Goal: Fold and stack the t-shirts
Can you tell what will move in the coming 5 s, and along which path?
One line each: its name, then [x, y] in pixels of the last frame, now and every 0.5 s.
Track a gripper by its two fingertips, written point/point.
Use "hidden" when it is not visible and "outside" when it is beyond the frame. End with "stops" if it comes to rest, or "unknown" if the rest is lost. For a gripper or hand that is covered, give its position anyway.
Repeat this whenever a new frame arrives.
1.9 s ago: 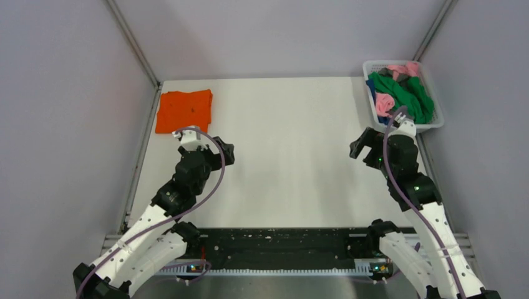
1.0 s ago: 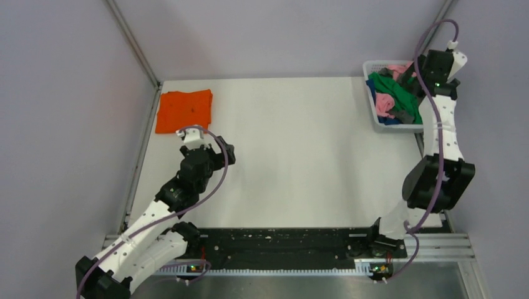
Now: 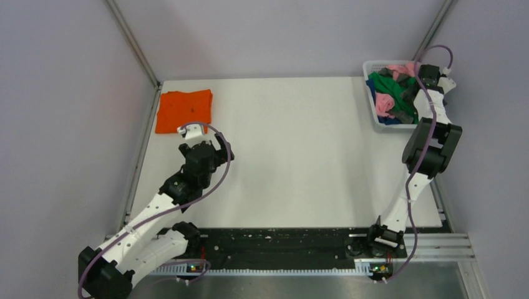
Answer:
green t-shirt: [405, 96] [405, 95] [412, 73] [310, 92] [256, 125] [278, 150] [291, 164] [291, 164] [292, 164] [291, 155] [270, 148]
robot's left gripper: [205, 151]/[228, 144] [203, 151]/[227, 144] [211, 154]/[234, 147] [210, 155]/[232, 148] [202, 154]/[224, 145] [206, 165]/[227, 155] [206, 174]/[225, 161] [219, 172]/[234, 162] [242, 156]/[242, 156] [239, 142]/[239, 142] [189, 123]/[189, 123]
robot's right gripper: [407, 102]/[420, 116] [415, 100]/[416, 101] [430, 33]/[431, 34] [290, 43]/[291, 43] [301, 84]/[303, 83] [343, 144]/[367, 152] [316, 147]/[337, 144] [306, 144]/[321, 139] [309, 143]/[318, 141] [326, 123]/[326, 123] [380, 104]/[381, 104]

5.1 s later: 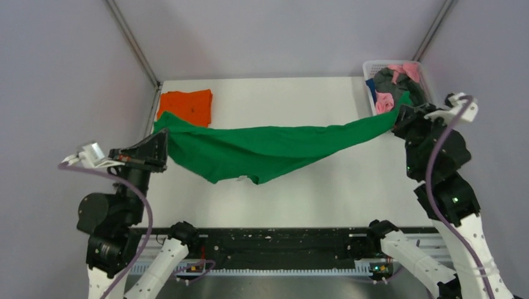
green t-shirt: [264, 147] [276, 173] [279, 171] [279, 168] [280, 167] [278, 165] [265, 162] [261, 161] [263, 155] [267, 144] [268, 141]
robot's left gripper: [165, 126]/[165, 126] [148, 125]/[148, 125] [192, 125]/[212, 115] [212, 140]/[232, 130] [233, 182]/[252, 173] [238, 146]/[257, 137] [248, 119]/[266, 112] [227, 137]/[248, 129] [235, 179]/[255, 171] [232, 157]/[252, 149] [208, 190]/[228, 180]
robot's right gripper: [403, 104]/[404, 104] [424, 114]/[425, 114] [355, 135]/[373, 140] [339, 141]/[362, 148] [305, 163]/[324, 162] [287, 176]/[306, 174] [256, 195]/[273, 187] [294, 173]/[315, 172] [299, 177]/[321, 179] [306, 152]/[327, 155] [338, 152]/[362, 159]

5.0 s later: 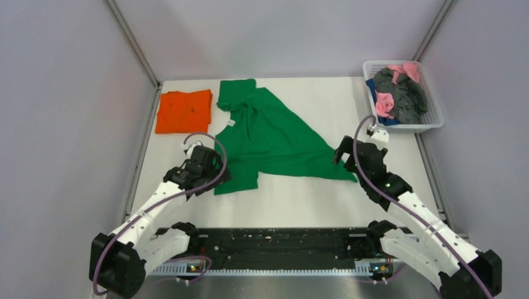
robot's left gripper: [208, 187]/[229, 176] [208, 201]/[224, 192] [213, 191]/[223, 185] [217, 189]/[223, 186] [221, 188]/[221, 188] [210, 179]/[210, 179] [210, 182]/[210, 182] [210, 182]/[210, 182] [210, 182]/[210, 182] [211, 180]/[211, 180] [210, 161]/[210, 161]
robot's right gripper: [337, 151]/[361, 158] [338, 162]/[362, 169] [338, 164]/[362, 171] [338, 164]/[363, 170] [345, 167]/[369, 176] [342, 181]/[362, 189] [342, 186]/[356, 192] [341, 179]/[353, 185] [347, 180]/[352, 183] [350, 178]/[351, 178] [350, 156]/[350, 157]

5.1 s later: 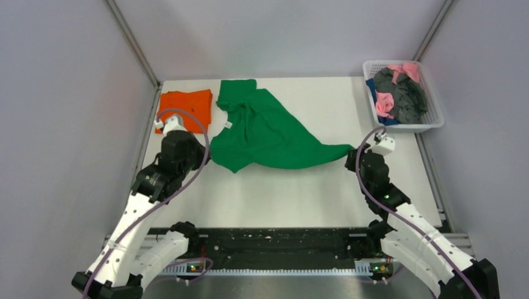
green t-shirt: [264, 134] [288, 138] [247, 181] [278, 183] [280, 190] [283, 189] [283, 189] [282, 188] [281, 184] stops
robot's left gripper: [208, 150]/[208, 150] [164, 96]/[164, 96] [118, 104]/[118, 104] [203, 63]/[203, 63] [219, 108]/[238, 101] [229, 108]/[248, 100] [243, 128]/[261, 119] [246, 121]/[263, 111] [260, 108]/[275, 97] [267, 101]/[282, 89] [255, 105]/[272, 95]
robot's right gripper: [351, 149]/[351, 149] [387, 93]/[387, 93] [415, 102]/[415, 101] [381, 95]/[382, 96] [341, 123]/[363, 131] [324, 133]/[344, 138] [314, 151]/[332, 156] stops

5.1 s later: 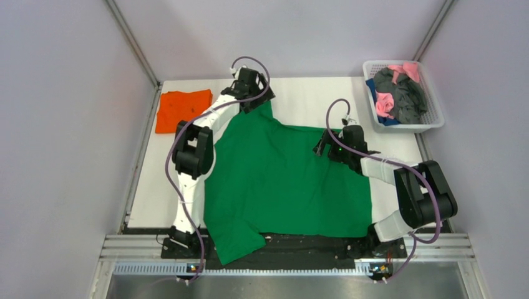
green t-shirt: [282, 182] [282, 182] [283, 181] [283, 181] [283, 181] [283, 179] [284, 175] [284, 175] [284, 173] [284, 161] [282, 149]
robot's left gripper: [256, 107]/[273, 96] [259, 116]/[276, 105] [274, 107]/[289, 96] [275, 108]/[291, 98] [253, 114]/[273, 106] [237, 136]/[255, 128] [231, 137]/[250, 129] [229, 140]/[249, 133] [238, 136]/[258, 132] [238, 118]/[256, 112] [234, 118]/[253, 111]
robot's right gripper: [313, 150]/[332, 155] [314, 150]/[333, 155] [315, 149]/[334, 155] [317, 151]/[337, 157] [325, 138]/[346, 144] [323, 131]/[343, 137] [323, 109]/[343, 114] [328, 123]/[350, 127] [326, 148]/[348, 151] [321, 129]/[342, 132] [325, 121]/[347, 125]

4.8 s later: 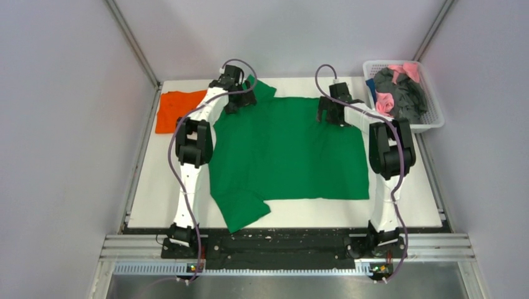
green t-shirt: [282, 149] [282, 149] [282, 149] [282, 149] [282, 149] [282, 149] [282, 148] [283, 146] [284, 143] [284, 138] [285, 133]
robot's left gripper: [236, 112]/[254, 105] [229, 157]/[252, 151] [223, 223]/[238, 220] [229, 227]/[236, 226] [237, 223]/[237, 223] [243, 215]/[243, 215] [242, 209]/[242, 209] [242, 199]/[242, 199] [243, 168]/[243, 168] [239, 143]/[239, 143] [237, 122]/[238, 122]
robot's right gripper: [320, 121]/[341, 124] [340, 148]/[362, 155] [338, 160]/[360, 167] [337, 160]/[359, 168] [348, 163]/[368, 176] [353, 182]/[369, 198] [356, 191]/[362, 197] [359, 192]/[359, 193] [357, 175]/[357, 175] [358, 157]/[358, 157] [358, 142]/[358, 143]

